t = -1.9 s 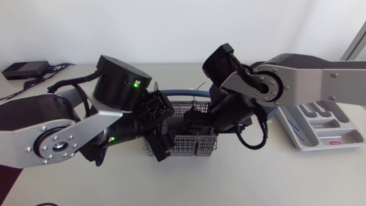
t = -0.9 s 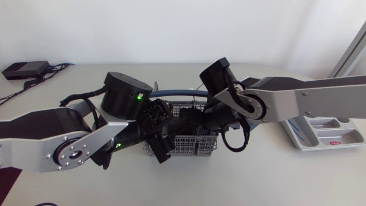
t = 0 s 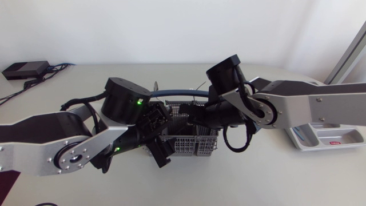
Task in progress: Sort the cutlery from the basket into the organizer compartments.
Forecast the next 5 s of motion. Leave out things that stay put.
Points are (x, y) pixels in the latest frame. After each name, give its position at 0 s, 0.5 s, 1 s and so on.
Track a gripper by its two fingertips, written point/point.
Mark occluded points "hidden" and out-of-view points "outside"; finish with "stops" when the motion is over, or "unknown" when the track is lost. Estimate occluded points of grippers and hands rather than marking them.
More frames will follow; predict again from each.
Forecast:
robot's left gripper: (161, 119)/(174, 143) (160, 121)/(173, 145) (160, 121)/(174, 145) (160, 120)/(173, 145) (160, 121)/(174, 146) (160, 121)/(174, 146) (161, 122)/(175, 147) (162, 123)/(175, 149) stops
robot's right gripper: (188, 121)/(197, 123) (188, 120)/(194, 122) (186, 117)/(189, 118) (189, 123)/(191, 123) (189, 118)/(198, 121) (188, 114)/(197, 117) (186, 111)/(195, 114) (186, 112)/(192, 113) (183, 110)/(186, 111) (181, 115)/(183, 115) (178, 117)/(180, 117)

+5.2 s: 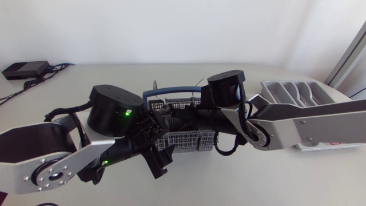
gray cutlery basket with blue handle: (180, 120) (181, 120) (181, 120) (179, 120) (178, 120) (178, 121) (178, 122) (180, 123) (183, 123) (184, 123) (187, 123)
robot's right gripper: (178, 115)/(180, 115) (192, 113)/(208, 118) (186, 114)/(202, 119) (181, 114)/(196, 118) (177, 113)/(193, 117) (176, 121)/(188, 125) (177, 127)/(187, 130) (180, 131)/(190, 132) (187, 133)/(195, 133) (188, 134)/(193, 133) (186, 133)/(188, 132)

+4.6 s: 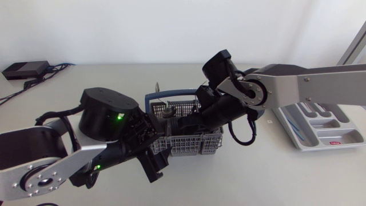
gray cutlery basket with blue handle: (184, 123) (188, 123) (192, 124) stops
small metal spoon: hidden hidden (191, 131) (183, 132) hidden hidden hidden hidden hidden hidden hidden
robot's right gripper: (188, 134)/(192, 133) (186, 133)/(188, 132) (191, 134)/(194, 133) (191, 126)/(194, 125) (182, 129)/(186, 128) (177, 130)/(183, 127) (172, 133)/(177, 130) (173, 133)/(179, 130) (176, 132)/(181, 129) (173, 131)/(177, 128) (175, 131)/(175, 131)

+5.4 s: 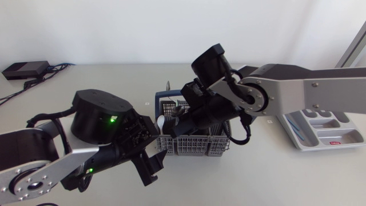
small metal spoon: hidden (189, 125) (217, 110) (273, 107) (323, 121) (336, 133) (338, 138) stops
robot's left gripper: (153, 128)/(166, 155) (153, 128)/(166, 155) (152, 129)/(166, 156) (147, 129)/(160, 156) (144, 130)/(158, 157) (143, 130)/(157, 157) (143, 130)/(157, 157) (140, 127)/(154, 153) (147, 120)/(161, 140) (151, 111)/(166, 127) (157, 117)/(166, 129)
robot's right gripper: (178, 129)/(179, 129) (181, 121)/(181, 121) (210, 99)/(210, 99) (273, 96)/(273, 96) (327, 114)/(328, 114) (339, 132)/(339, 132) (338, 136)/(339, 136) (322, 129)/(342, 127) (304, 118)/(327, 116) (294, 122)/(316, 120) (292, 123)/(313, 121)

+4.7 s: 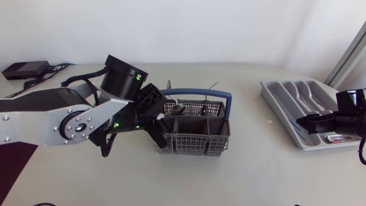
gray cutlery basket with blue handle: (192, 123) (192, 123) (192, 123) (193, 123) (193, 122) (193, 122) (193, 122) (193, 122) (195, 123) (199, 123) (200, 123)
white plastic spoon: (161, 128) (161, 128) hidden hidden hidden (166, 127) (167, 127) (168, 127) (171, 127) (174, 126) (170, 121)
robot's left gripper: (157, 112)/(171, 130) (157, 119)/(166, 131) (158, 119)/(165, 129) (158, 118)/(164, 128) (160, 118)/(166, 127) (163, 124)/(165, 128) (164, 124)/(166, 128) (166, 122)/(169, 126) (170, 123)/(171, 124) (176, 123)/(176, 123) (171, 116)/(171, 116)
robot's right gripper: (294, 122)/(315, 120) (291, 124)/(312, 123) (288, 127)/(309, 125) (288, 126)/(308, 125) (288, 126)/(308, 125) (288, 127)/(308, 126) (289, 127)/(309, 126) (289, 128)/(309, 127) stops

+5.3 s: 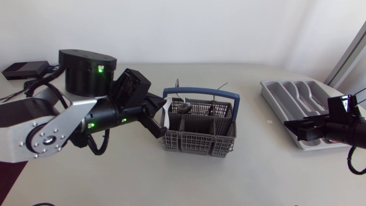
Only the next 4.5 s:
white plastic spoon: (167, 116) (176, 90) (190, 83) (204, 76) (207, 76) (208, 76) (211, 77) (224, 78) (266, 84) (309, 100)
robot's left gripper: (166, 106)/(166, 106) (173, 81)/(173, 81) (185, 73)/(186, 73) (201, 63)/(201, 63) (202, 64)/(202, 64) (203, 65)/(203, 65) (197, 63)/(209, 66) (176, 35)/(200, 37) (161, 47)/(183, 56) (151, 68)/(172, 80)
robot's right gripper: (282, 124)/(303, 121) (269, 112)/(289, 105) (228, 93)/(247, 82) (203, 77)/(222, 68) (198, 73)/(212, 67) (200, 74)/(205, 72) (202, 74)/(203, 73) (209, 79)/(210, 79) (255, 87)/(255, 87) (302, 102)/(302, 101)

